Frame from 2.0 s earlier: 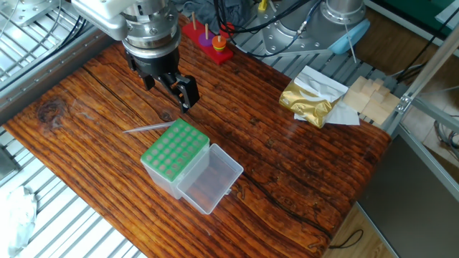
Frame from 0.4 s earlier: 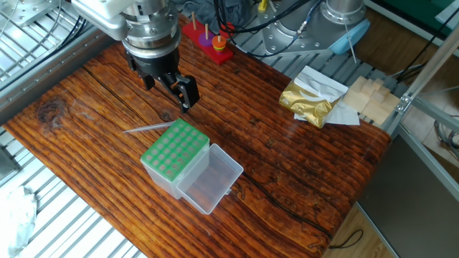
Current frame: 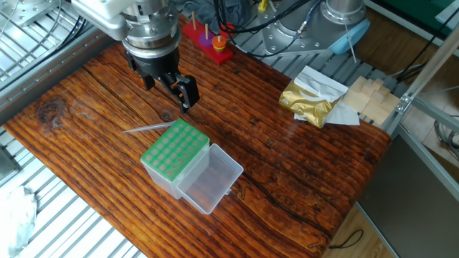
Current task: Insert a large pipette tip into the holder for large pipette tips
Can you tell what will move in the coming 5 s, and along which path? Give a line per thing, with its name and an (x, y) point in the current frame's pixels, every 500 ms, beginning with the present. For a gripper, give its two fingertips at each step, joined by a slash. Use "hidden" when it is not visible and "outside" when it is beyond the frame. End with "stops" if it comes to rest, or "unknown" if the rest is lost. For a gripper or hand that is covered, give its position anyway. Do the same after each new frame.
gripper: (184, 107)/(153, 87) (184, 107)/(153, 87) (169, 102)/(168, 101) (167, 109)/(167, 109) (156, 116)/(155, 116) (147, 117)/(147, 116) (145, 110)/(144, 109) (140, 107)/(140, 107) (134, 114)/(134, 114) (136, 113)/(136, 113) (135, 110)/(135, 110)

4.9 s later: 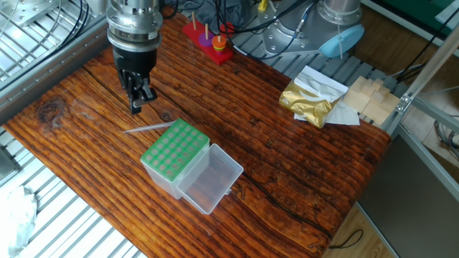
gripper: (135, 111)/(135, 111) (133, 109)/(133, 109) (133, 111)/(133, 111) (138, 109)/(138, 109) (141, 98)/(141, 98) (145, 98)/(145, 98) (143, 115)/(143, 114) (152, 121)/(152, 121) (146, 125)/(146, 124) stops

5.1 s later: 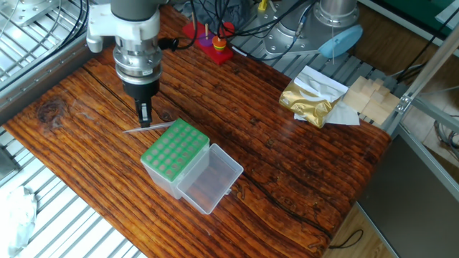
clear large pipette tip: (151, 128) (151, 128) (151, 128) (151, 128) (151, 128) (151, 128) (166, 125) stops
gripper: (145, 127)/(145, 127) (148, 126)/(148, 125) (147, 123)/(147, 123) (142, 118)/(141, 118) (145, 126)/(145, 125) (152, 128)/(152, 128) (149, 120)/(149, 119) (156, 120)/(156, 119) (163, 123)/(163, 122) (167, 125)/(167, 125) (169, 124)/(169, 123)

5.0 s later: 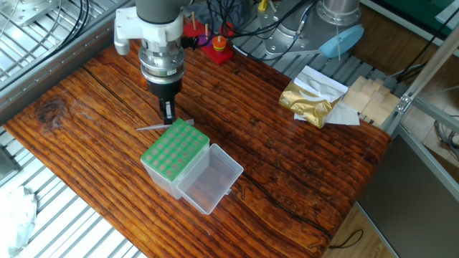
clear tip holder box with green rack: (191, 168) (191, 168) (191, 168) (193, 169) (197, 171) (201, 176) (209, 186) stops
gripper: (169, 123)/(168, 123) (169, 124)/(169, 124) (170, 128)/(170, 127) (165, 136)/(165, 135) (170, 133)/(170, 133) (177, 135)/(176, 134) (178, 130)/(177, 130) (176, 126)/(176, 126) (178, 124)/(178, 124) (183, 129)/(183, 129) (187, 132)/(187, 132)

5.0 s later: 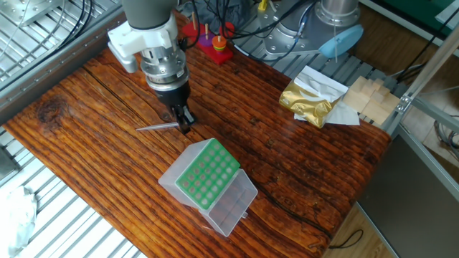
gripper: (187, 132)/(187, 132) (188, 133)/(188, 133) (190, 132)/(190, 132) (194, 131)/(193, 131) (191, 132)/(191, 132) (191, 133)/(191, 133) (191, 133)/(191, 133) (190, 135)/(190, 135) (190, 134)/(190, 134) (192, 130)/(192, 130) (193, 124)/(193, 124)

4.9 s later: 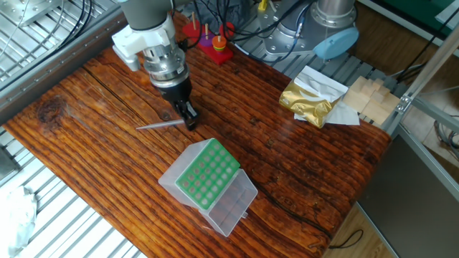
clear large pipette tip: (166, 124) (165, 116) (161, 108) (160, 105) stops
gripper: (193, 128)/(193, 127) (194, 122)/(194, 121) (195, 122)/(195, 122) (173, 118)/(173, 118) (168, 114)/(168, 114) (160, 113)/(160, 113) (163, 111)/(163, 110) (167, 104)/(167, 104) (169, 101)/(169, 101) (173, 102)/(171, 98) (175, 99)/(173, 96)

